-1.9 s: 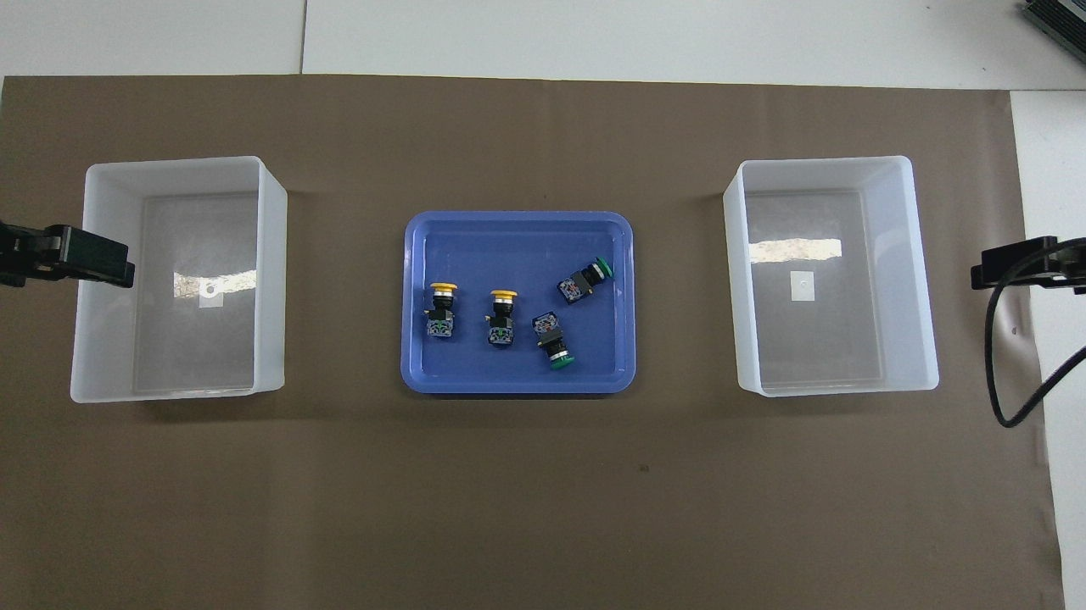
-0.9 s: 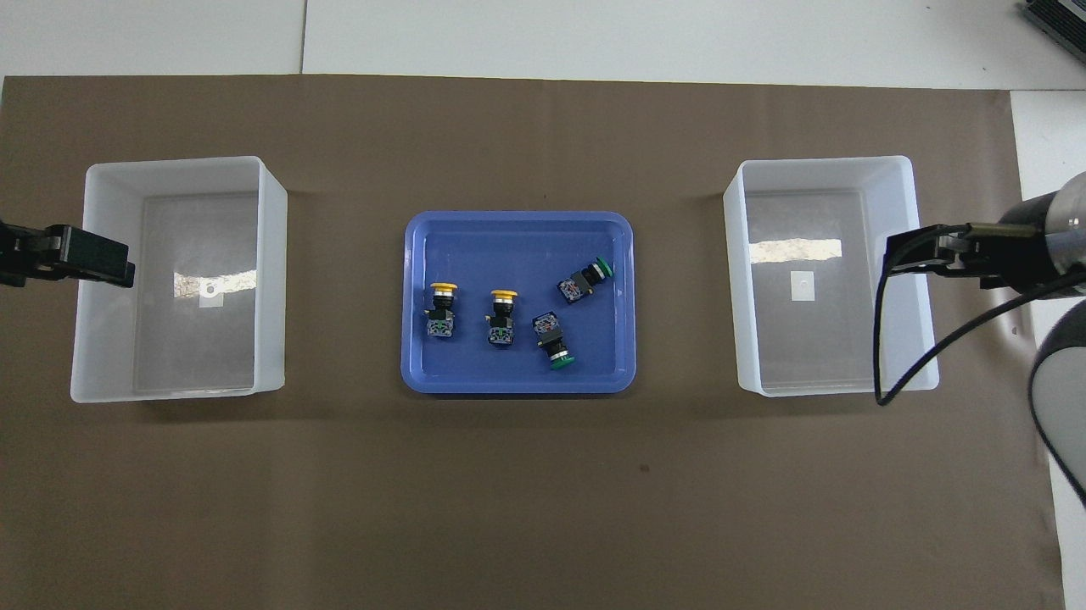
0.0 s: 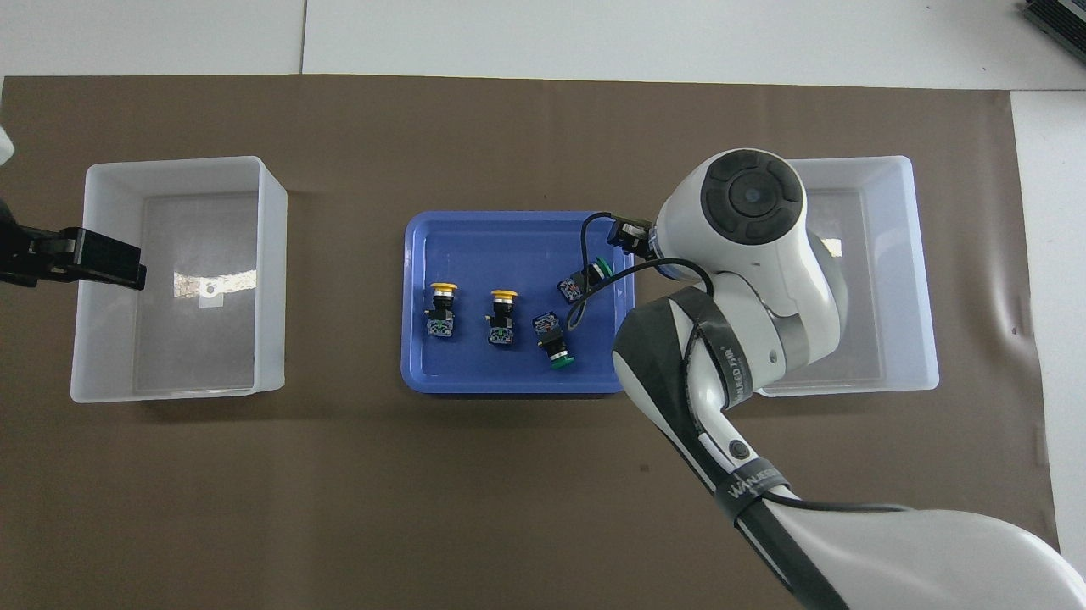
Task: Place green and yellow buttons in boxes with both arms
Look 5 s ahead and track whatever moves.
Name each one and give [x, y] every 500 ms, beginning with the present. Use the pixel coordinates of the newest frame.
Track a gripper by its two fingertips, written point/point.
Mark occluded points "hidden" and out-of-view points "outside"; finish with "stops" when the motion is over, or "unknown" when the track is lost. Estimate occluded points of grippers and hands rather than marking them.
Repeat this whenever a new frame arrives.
yellow push button: [441, 310] [441, 310] [441, 310] [441, 310] [441, 310] [441, 310] hidden hidden hidden hidden [270, 237]
green push button: [584, 281] hidden hidden hidden hidden [716, 203] [816, 220] [835, 245] [830, 257] [828, 259] hidden
robot's left gripper: [135, 276]/[33, 274] [176, 268]/[77, 262] [184, 266]/[87, 259] [222, 273]/[132, 265] [322, 284]/[245, 268] [443, 283]/[377, 277] [460, 319]/[398, 311] [471, 327]/[411, 326] [471, 326]/[422, 327] [444, 313]/[418, 315] [304, 262]/[274, 266]
robot's right gripper: [696, 271]/[633, 248] [613, 308]/[560, 278] [614, 296]/[562, 266] [599, 295]/[559, 270] [590, 285]/[565, 268] [710, 231]/[677, 219] [852, 224]/[818, 223] [841, 255]/[810, 259] [859, 260]/[816, 267] [860, 234]/[796, 243] [737, 250]/[672, 260]

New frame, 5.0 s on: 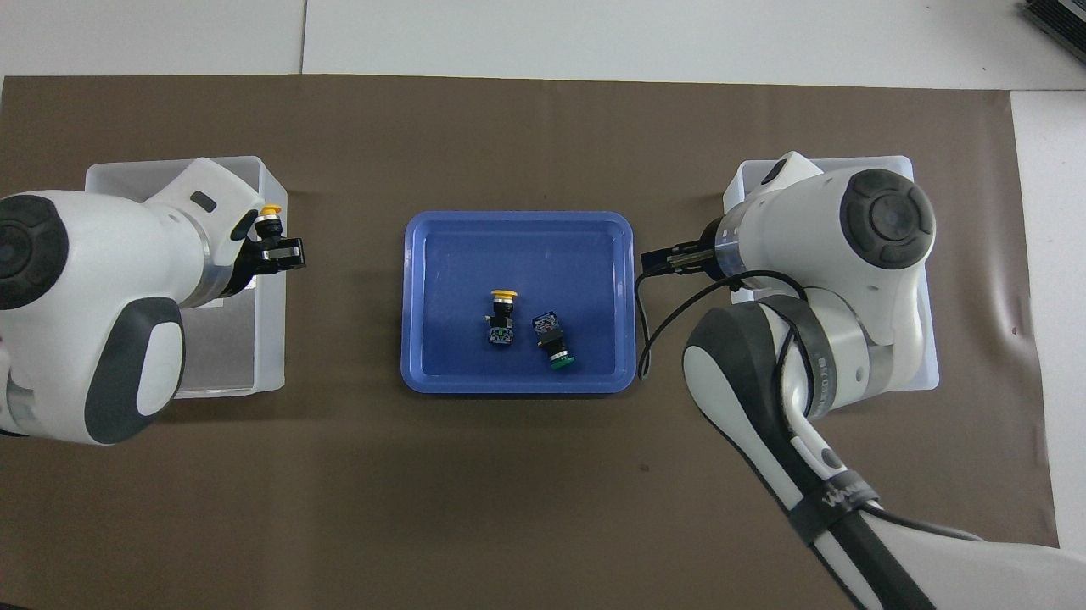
yellow push button: [270, 237] [181, 222] [186, 220] [205, 219] [231, 214] [238, 212] hidden [238, 212] stops
green push button: [551, 339] [551, 339] hidden [574, 329] [699, 290] [817, 285] [800, 298] stops
robot's left gripper: [292, 257]/[261, 262] [200, 242]/[171, 244] [189, 239]/[161, 241] [223, 236]/[197, 237] [239, 224]/[204, 223] [228, 212]/[162, 207] [305, 251]/[235, 240] [432, 294]/[367, 285] [508, 317]/[449, 309] [523, 328]/[477, 322] [487, 311]/[461, 310]
robot's right gripper: [723, 252]/[659, 263] [600, 291]/[541, 308] [581, 312]/[534, 328] [569, 319]/[544, 326] [698, 263]/[669, 267] [827, 265]/[801, 268] [813, 284]/[788, 286] [842, 267]/[783, 263] [928, 240]/[854, 236] [1032, 265]/[942, 258] [1055, 273]/[961, 266]

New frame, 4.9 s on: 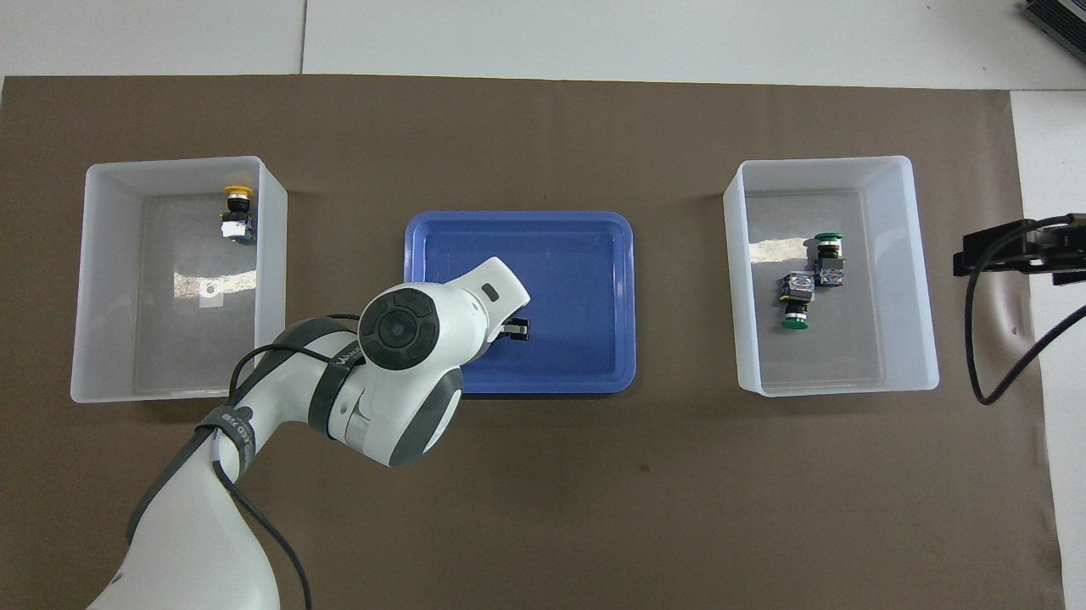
yellow push button: hidden [329, 241] [249, 220] [194, 221] [212, 253] [232, 272] stops
robot's left gripper: [501, 322]/[476, 320] [384, 273]/[355, 274] [253, 230]/[224, 234] [199, 226]/[171, 230] [217, 266]/[191, 268] [248, 275]/[192, 277] [231, 252]/[165, 250] [245, 276]/[172, 265] [227, 278]/[143, 261] [185, 269]/[91, 252] [181, 301]/[87, 287]

